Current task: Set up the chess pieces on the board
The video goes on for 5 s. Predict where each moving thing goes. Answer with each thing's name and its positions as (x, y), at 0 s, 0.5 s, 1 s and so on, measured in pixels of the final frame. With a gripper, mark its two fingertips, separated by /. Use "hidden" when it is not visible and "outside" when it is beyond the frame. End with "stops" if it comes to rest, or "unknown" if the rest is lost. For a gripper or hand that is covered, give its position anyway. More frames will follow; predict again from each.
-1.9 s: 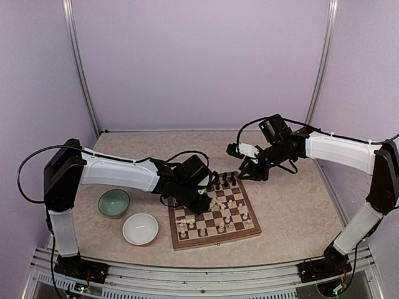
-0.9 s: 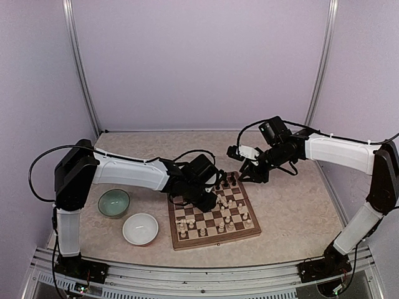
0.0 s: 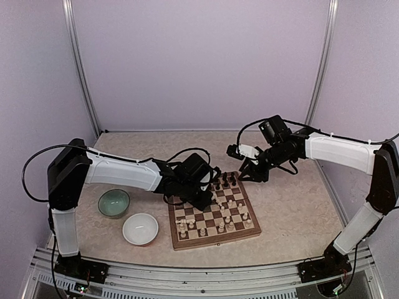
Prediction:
white chess knight: (213, 196) (213, 180) (205, 172) (209, 176) hidden (215, 169) (220, 150) (220, 151) (221, 151) (238, 171) hidden
tall white chess piece: (218, 201) (215, 197) (224, 192) (226, 190) (226, 190) (226, 190) (226, 190) (226, 190) (226, 190) (226, 190) hidden
robot's left gripper: (206, 201)/(210, 203) (209, 183)/(212, 184) (200, 175)/(203, 175) (205, 179)/(207, 179) (207, 183)/(209, 183) (197, 171)/(205, 173) (205, 149)/(214, 154) (214, 151)/(219, 153) (218, 153)/(219, 154) (233, 168)/(235, 170) (234, 212)/(236, 214)
robot's right gripper: (239, 179)/(241, 171) (234, 173)/(235, 164) (226, 178)/(225, 165) (217, 181)/(214, 168) (214, 182)/(213, 178) (221, 169)/(221, 166) (224, 155)/(223, 153) (224, 156)/(223, 154) (225, 158)/(224, 152) (269, 154)/(271, 145) (277, 155)/(282, 146)

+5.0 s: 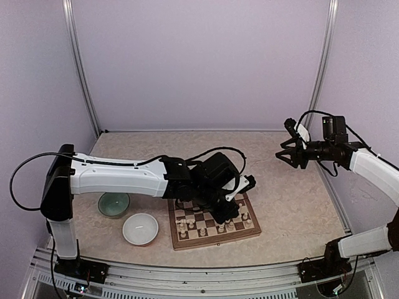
robot's left gripper: (234, 213)/(236, 215) (240, 218)/(242, 221) (237, 221)/(239, 224) (238, 222)/(240, 226) (236, 221)/(240, 229) (232, 189)/(243, 202) (193, 179)/(205, 187) (186, 176)/(200, 183) stops
robot's right gripper: (277, 155)/(282, 146) (276, 156)/(281, 147) (276, 157)/(281, 147) (276, 157)/(281, 147) (276, 158)/(280, 148) (272, 161)/(276, 153) (243, 181)/(245, 175) (231, 192)/(232, 187) (229, 195)/(231, 189) (230, 196)/(230, 193) (231, 192)/(232, 190)

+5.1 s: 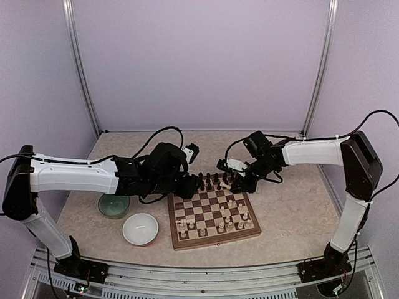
tall white chess piece: (226, 186) (227, 180) (225, 187) (226, 193) (226, 194) (227, 186) (232, 153) (235, 141) (236, 143) (234, 139) (226, 149)
robot's left gripper: (186, 178)/(200, 184) (190, 179)/(203, 185) (202, 178)/(212, 180) (213, 191)/(220, 193) (217, 194)/(221, 195) (220, 190)/(222, 191) (223, 148)/(225, 148) (228, 146)/(230, 145) (230, 148)/(232, 147) (230, 148)/(233, 147) (197, 131)/(211, 134)
robot's right gripper: (231, 191)/(232, 188) (233, 185)/(234, 183) (230, 194)/(229, 191) (230, 196)/(229, 193) (230, 197)/(229, 194) (234, 186)/(234, 175) (246, 136)/(245, 134) (243, 136)/(239, 137) (239, 139)/(237, 140) (238, 141)/(237, 141) (229, 140)/(230, 138)

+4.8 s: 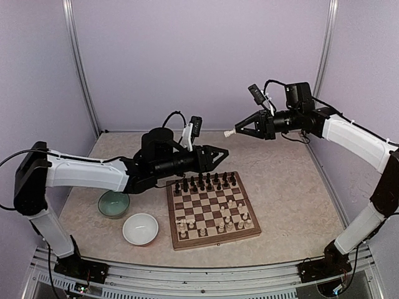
tall white chess piece: (230, 133) (217, 182) (213, 211) (212, 225) (213, 227) stops
robot's left gripper: (218, 152)/(227, 152) (150, 121)/(166, 122) (141, 129)/(157, 130) (142, 127)/(158, 128) (142, 127)/(158, 128) (142, 127)/(159, 128) (148, 133)/(163, 136) (142, 176)/(154, 177) (157, 201)/(162, 202) (158, 208)/(163, 209) (154, 206)/(163, 207)
robot's right gripper: (236, 130)/(236, 129) (220, 179)/(220, 175) (212, 217)/(211, 214) (213, 223)/(212, 220) (212, 228)/(211, 225) (213, 231)/(210, 223) (206, 216)/(203, 204) (200, 212)/(198, 202) (198, 219)/(196, 209) (196, 222)/(194, 213) (194, 215)/(193, 207)

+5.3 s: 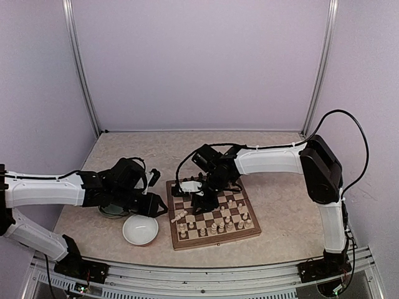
white chess knight: (183, 214) (182, 214) (182, 214) (181, 214) (183, 209) (184, 202) (190, 183) (195, 183) (195, 186) (199, 192) (197, 214)
white chess pawn: (175, 219) (175, 219) hidden hidden hidden hidden (186, 189) (191, 189) (191, 191) (175, 157) (165, 135)
robot's left gripper: (157, 209)/(167, 210) (169, 210)/(179, 213) (172, 213)/(182, 218) (169, 216)/(177, 221) (171, 218)/(175, 221) (177, 209)/(179, 210) (183, 192)/(185, 194) (188, 194)/(190, 196) (189, 194)/(192, 196) (176, 180)/(178, 181) (167, 125)/(170, 126)
robot's right gripper: (194, 214)/(193, 206) (204, 196)/(204, 187) (210, 188)/(210, 179) (210, 189)/(210, 180) (210, 189)/(210, 180) (207, 178)/(207, 169) (204, 170)/(205, 164) (199, 179)/(199, 176) (196, 182)/(196, 182) (205, 172)/(205, 170) (195, 221)/(195, 219)

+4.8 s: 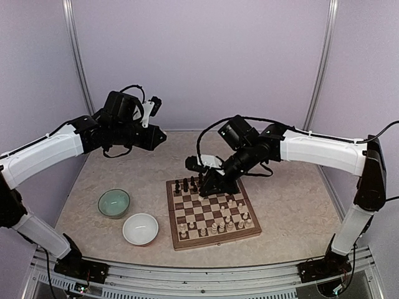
white chess knight: (202, 197) (194, 226) (193, 231) stops
white chess pawn: (164, 133) (166, 137) (162, 137) (163, 137) (164, 137) (164, 138) (190, 164) (207, 199) hidden hidden (218, 166)
robot's left gripper: (163, 139)/(165, 139) (161, 146)/(163, 146) (160, 140)/(162, 141) (161, 140)/(163, 141) (161, 140)/(163, 141) (161, 141)/(164, 142) (187, 165)/(189, 166) (205, 204)/(206, 205) (207, 207)/(208, 207) (205, 209)/(207, 211) (190, 165)/(197, 170)
robot's right gripper: (201, 194)/(201, 192) (195, 228)/(195, 226) (193, 233)/(192, 231) (193, 234)/(192, 232) (192, 234)/(191, 231) (192, 237)/(190, 228) (212, 184)/(210, 172) (221, 201)/(216, 187) (213, 211)/(208, 198) (211, 210)/(209, 205) (219, 173)/(219, 170)

